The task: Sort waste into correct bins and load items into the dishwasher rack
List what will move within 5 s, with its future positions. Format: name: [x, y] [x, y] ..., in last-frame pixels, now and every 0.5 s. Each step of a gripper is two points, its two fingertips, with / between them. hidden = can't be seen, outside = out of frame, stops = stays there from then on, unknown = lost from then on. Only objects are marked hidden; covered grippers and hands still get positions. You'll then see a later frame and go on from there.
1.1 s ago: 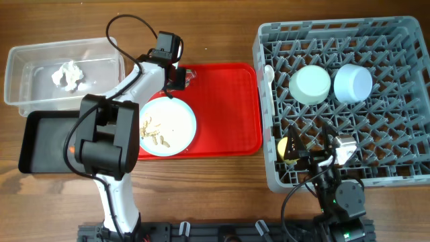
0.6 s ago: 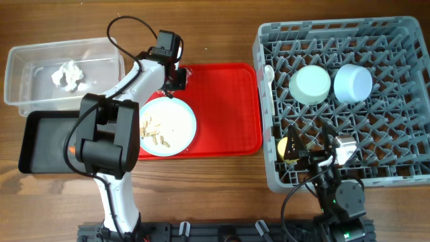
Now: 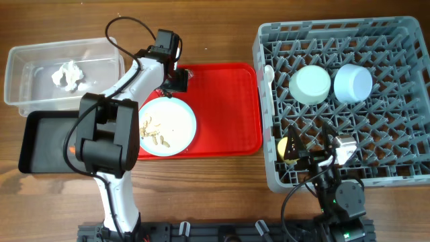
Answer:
red candy wrapper: [173, 82] [166, 83] [162, 80] hidden hidden [72, 91] [64, 92] stops
light blue plate: [165, 126] [165, 126] [165, 126] [165, 126] [165, 126] [165, 126] [165, 126] [163, 124] [151, 118] [123, 120] [111, 117]
rice and peanut scraps: [162, 128] [162, 128] [162, 128] [162, 128] [162, 128] [162, 128] [162, 128] [160, 125] [149, 120] [119, 126] [99, 132]
robot's left gripper: [161, 84]/[182, 86] [172, 85]/[172, 85] [139, 61]/[154, 58] [157, 85]/[174, 86] [135, 65]/[135, 65] [78, 87]/[104, 63] [185, 108]/[199, 105] [193, 120]/[194, 120] [182, 107]/[183, 107] [149, 104]/[150, 104] [119, 107]/[119, 107]

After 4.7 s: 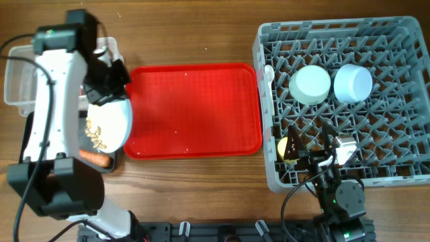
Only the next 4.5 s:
light blue plate: [110, 122] [113, 113] [117, 103] [146, 74] [256, 66] [281, 94] [286, 99] stops
rice and peanut scraps: [103, 130] [96, 134] [89, 137] [83, 139] stops
robot's left gripper: [128, 98]/[128, 98] [96, 108]/[96, 108] [71, 119]/[71, 119] [141, 75]/[141, 75] [275, 56]/[275, 56] [266, 69]/[278, 51] [209, 65]/[236, 67] [91, 93]/[135, 91] [111, 123]/[147, 125] [124, 127]/[158, 131]

